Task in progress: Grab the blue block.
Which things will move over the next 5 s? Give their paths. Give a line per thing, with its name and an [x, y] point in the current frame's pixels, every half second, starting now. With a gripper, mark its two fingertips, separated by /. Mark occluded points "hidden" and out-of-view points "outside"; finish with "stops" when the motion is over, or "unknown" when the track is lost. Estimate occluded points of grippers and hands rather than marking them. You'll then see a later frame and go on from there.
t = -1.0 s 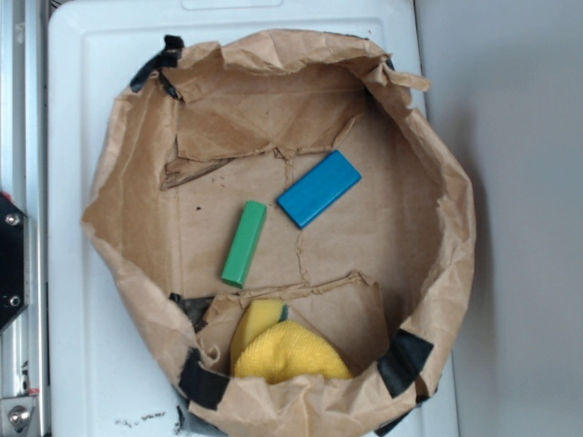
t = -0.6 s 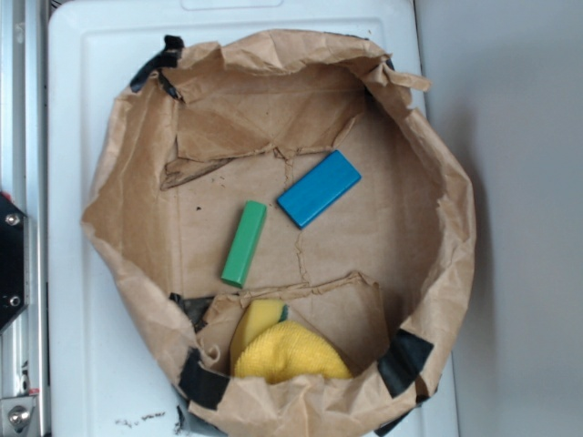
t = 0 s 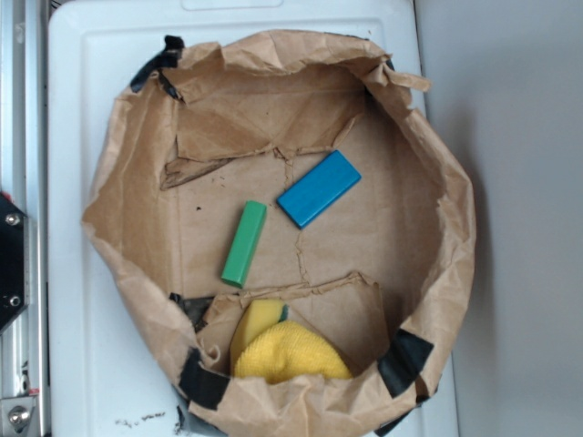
blue block: [319, 189] [319, 189] [319, 189] [319, 189] [319, 189] [319, 189] [319, 189] [319, 189] [319, 189] hidden [270, 201]
black robot gripper: outside outside [266, 323]/[255, 191] [345, 257]/[328, 149] [361, 244]/[343, 141] [378, 244]/[360, 143] [376, 223]/[358, 129] [342, 235]/[326, 148] [348, 237]/[334, 160] [342, 238]/[326, 163] [321, 241]/[301, 146]

